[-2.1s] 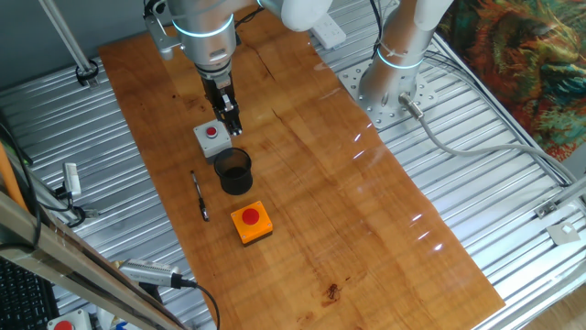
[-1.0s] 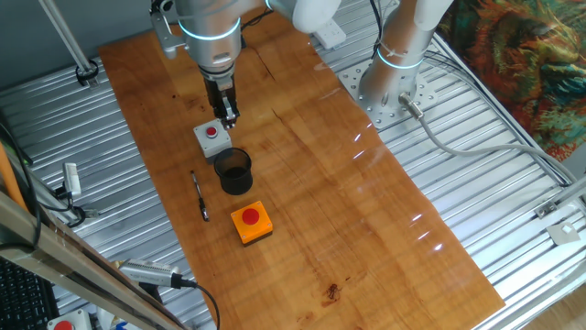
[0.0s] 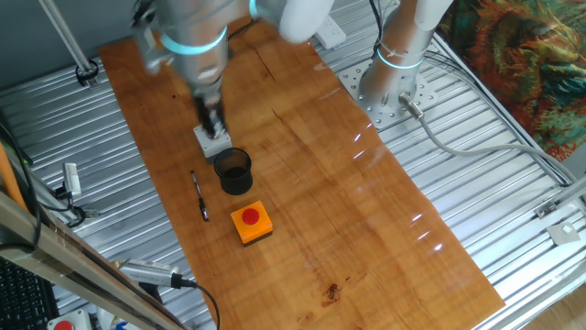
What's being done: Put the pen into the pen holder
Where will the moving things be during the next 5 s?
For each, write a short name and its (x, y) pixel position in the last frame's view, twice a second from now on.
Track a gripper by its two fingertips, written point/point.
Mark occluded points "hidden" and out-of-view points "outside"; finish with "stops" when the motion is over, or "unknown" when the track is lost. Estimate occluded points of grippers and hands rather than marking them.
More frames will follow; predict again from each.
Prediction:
gripper: (210, 144)/(210, 144) (202, 175)/(202, 175) (204, 186)/(204, 186) (210, 198)/(210, 198) (205, 210)/(205, 210) (203, 214)/(203, 214) (207, 210)/(207, 210) (211, 210)/(201, 209) (216, 206)/(201, 207) (216, 207)/(202, 209) (213, 208)/(205, 209)

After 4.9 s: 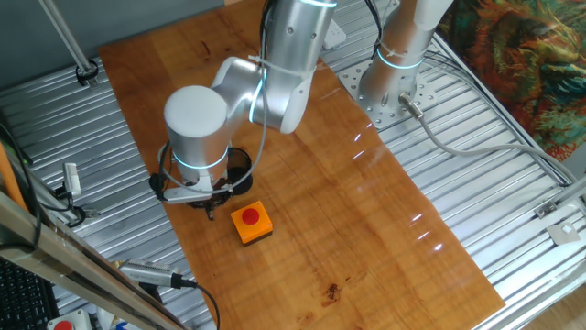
black pen: (205, 195) (201, 192) (196, 189) (194, 186) (201, 183) (209, 176) (215, 173) (220, 175) (220, 176) (223, 174) (225, 170)
gripper: (213, 208)/(205, 209) (210, 208)/(206, 208) (204, 205)/(200, 205) (199, 197)/(195, 198) (209, 194)/(204, 195) (215, 189)/(210, 190) (224, 186)/(219, 186) (228, 189)/(223, 189) (228, 190)/(223, 190) (230, 188)/(225, 188) (233, 183)/(228, 183)

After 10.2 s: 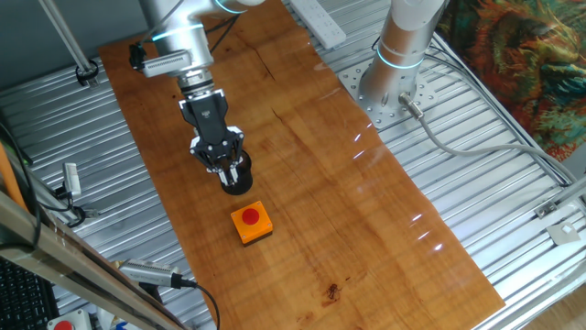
black pen: (227, 171) (227, 171) (227, 170) (228, 170) (230, 168) (232, 167) (234, 167) stops
gripper: (234, 182)/(230, 183) (234, 182)/(230, 183) (234, 182)/(230, 183) (235, 180)/(230, 181) (236, 177)/(232, 178) (237, 176)/(233, 177) (239, 176)/(235, 178) (241, 176)/(237, 178) stops

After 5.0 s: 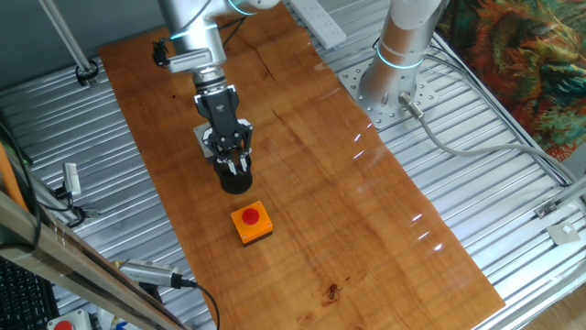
gripper: (242, 172)/(238, 173) (245, 170)/(235, 174) (253, 164)/(226, 171) (252, 165)/(228, 167) (251, 164)/(227, 162) (250, 165)/(228, 157) (251, 158)/(238, 150) (254, 154)/(241, 146) (252, 150)/(243, 140) (251, 139)/(247, 133) (251, 139)/(247, 133)

